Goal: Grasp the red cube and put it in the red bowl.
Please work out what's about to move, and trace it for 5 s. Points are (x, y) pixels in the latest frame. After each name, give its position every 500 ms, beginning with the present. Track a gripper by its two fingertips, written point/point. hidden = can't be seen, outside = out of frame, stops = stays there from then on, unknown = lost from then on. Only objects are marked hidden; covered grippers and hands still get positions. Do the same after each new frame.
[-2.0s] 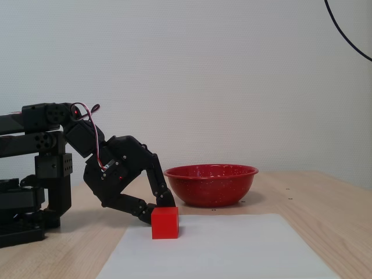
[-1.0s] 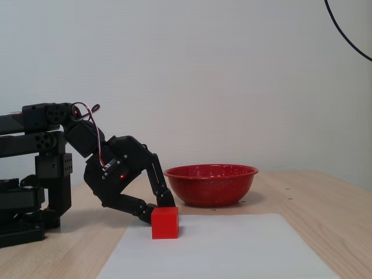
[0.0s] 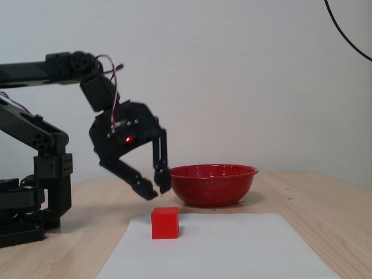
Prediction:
red cube: (165, 223) (165, 223) (165, 223) (165, 223) (165, 223) (165, 223) (165, 223) (167, 223) (169, 223) (174, 210) (186, 178)
black gripper: (156, 196)/(162, 193) (154, 177)/(162, 176) (140, 185)/(171, 182) (140, 197)/(192, 187) (134, 208)/(196, 199) (138, 216)/(199, 208) (141, 227)/(202, 220) (147, 229)/(196, 224) (152, 231)/(190, 228) (159, 219)/(190, 217) (172, 187)/(202, 183)

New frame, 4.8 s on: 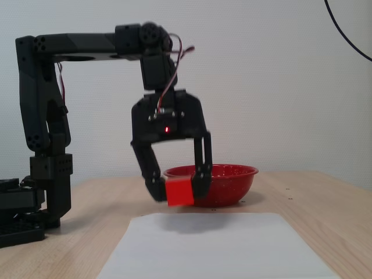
red cube: (179, 191) (197, 159) (209, 132) (211, 126) (210, 135) hidden hidden hidden hidden hidden hidden
black gripper: (164, 199)/(195, 197) (184, 170)/(212, 162) (199, 144)/(224, 132) (203, 138)/(224, 125) (203, 145)/(220, 135) (204, 142)/(216, 135) (205, 140)/(212, 136) (206, 139)/(212, 137) (212, 148)/(217, 142) (199, 183)/(205, 177) (187, 206)/(192, 199)

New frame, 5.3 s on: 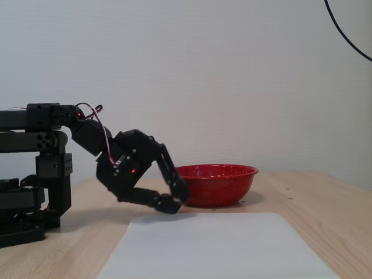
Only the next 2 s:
black gripper: (180, 209)/(185, 202) (164, 221)/(170, 216) (159, 221)/(165, 217) stops

